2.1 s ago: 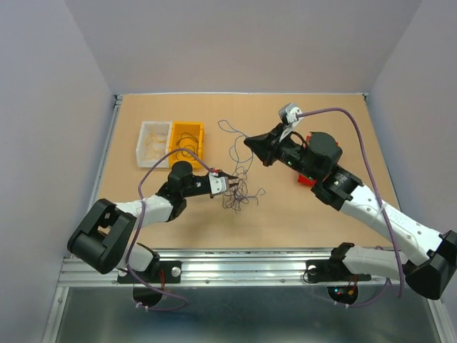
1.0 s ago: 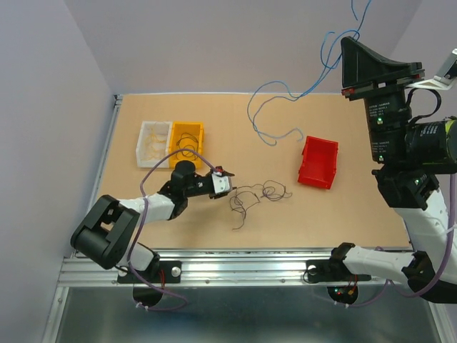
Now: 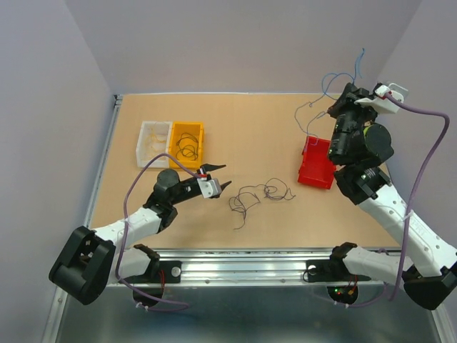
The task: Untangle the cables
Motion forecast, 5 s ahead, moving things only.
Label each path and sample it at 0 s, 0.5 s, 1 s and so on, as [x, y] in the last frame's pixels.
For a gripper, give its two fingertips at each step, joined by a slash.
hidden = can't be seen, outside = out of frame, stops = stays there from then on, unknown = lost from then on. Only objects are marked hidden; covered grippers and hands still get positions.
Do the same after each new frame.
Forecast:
blue cable: [328, 100] [338, 127] [328, 140] [343, 143] [340, 149] [324, 157] [315, 161] [313, 161] stops
robot's right gripper: [350, 81]/[350, 81] [359, 103]/[359, 103] [347, 128]/[347, 128] [367, 135]/[367, 135] [361, 138]/[361, 138] [344, 148]/[344, 148] [324, 163]/[324, 163] [316, 169]/[316, 169] [315, 156]/[324, 161] [314, 145]/[331, 154] [302, 148]/[322, 155]

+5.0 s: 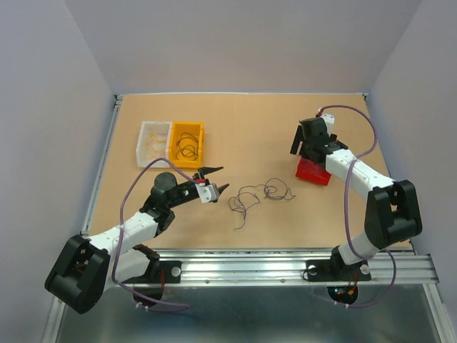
red bin: [317, 159] [308, 157] stops
robot's right gripper: [299, 149]/[319, 154] [291, 151]/[299, 151] [297, 147]/[301, 147] [298, 145]/[298, 145] [318, 155]/[318, 155] [311, 165]/[312, 165] [318, 139]/[328, 144] [337, 148]/[346, 160] [334, 153]/[338, 161] [327, 157]/[332, 164] [322, 163]/[322, 163]

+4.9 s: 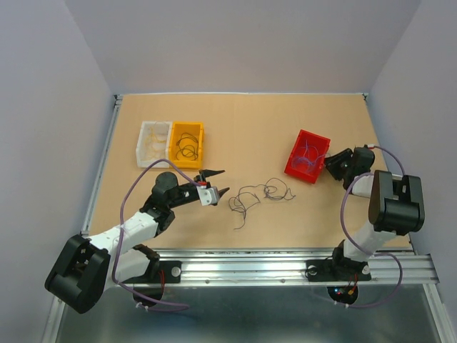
black cable: [243, 204] [243, 204] [243, 204] [243, 204] [243, 204] [243, 204] [243, 204] [243, 204] [241, 200] [210, 158] [187, 139]
robot's left gripper: [225, 171]/[229, 187] [225, 171]/[230, 188] [225, 172]/[230, 188] [225, 171]/[230, 188] [238, 168]/[245, 187] [247, 178]/[252, 197] [252, 180]/[257, 203] [254, 191]/[258, 211] [254, 189]/[254, 189] [218, 137]/[218, 137] [184, 117]/[184, 117]
robot's right gripper: [322, 159]/[325, 164] [330, 154]/[330, 154] [319, 145]/[319, 145] [308, 155]/[309, 155] [310, 136]/[323, 143] [306, 147]/[322, 153] [303, 150]/[325, 158] [305, 151]/[326, 159] [296, 153]/[317, 158] [265, 165]/[282, 164] [256, 168]/[273, 165]

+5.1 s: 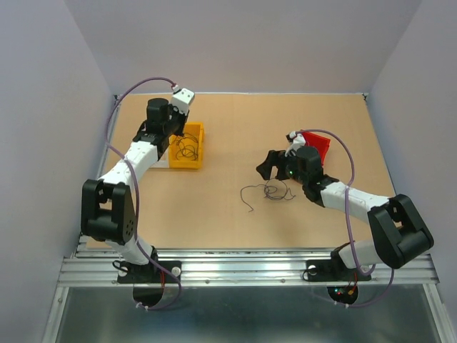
black cable: [270, 192] [270, 192] [270, 192] [270, 192] [270, 192] [261, 181] [238, 154] [200, 125] [188, 123] [187, 133] [189, 144]
robot's left gripper: [185, 120]/[185, 120] [188, 134]/[188, 134] [193, 128]/[211, 138] [247, 165]/[255, 186] [263, 175]/[267, 197] [274, 179]/[277, 199] [269, 189]/[269, 189] [204, 117]/[204, 117] [191, 109]/[191, 109] [182, 121]/[182, 121] [195, 138]/[195, 138]
robot's right gripper: [256, 168]/[273, 165] [257, 165]/[275, 163] [260, 165]/[279, 163] [285, 152]/[306, 156] [299, 155]/[320, 161] stops

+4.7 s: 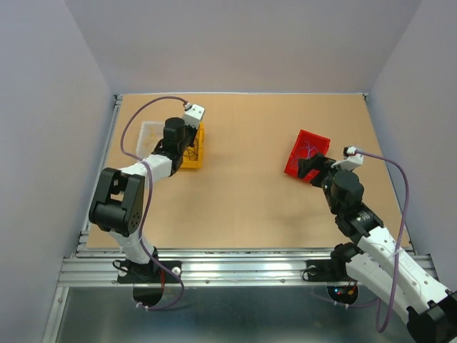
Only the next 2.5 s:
black cable: [190, 141] [188, 145] [183, 144] [181, 144] stops
robot's left gripper: [190, 128]/[190, 128] [192, 144]/[192, 144] [180, 147]/[180, 147] [181, 149]/[182, 150] [168, 136]/[187, 142] [143, 150]/[169, 159]

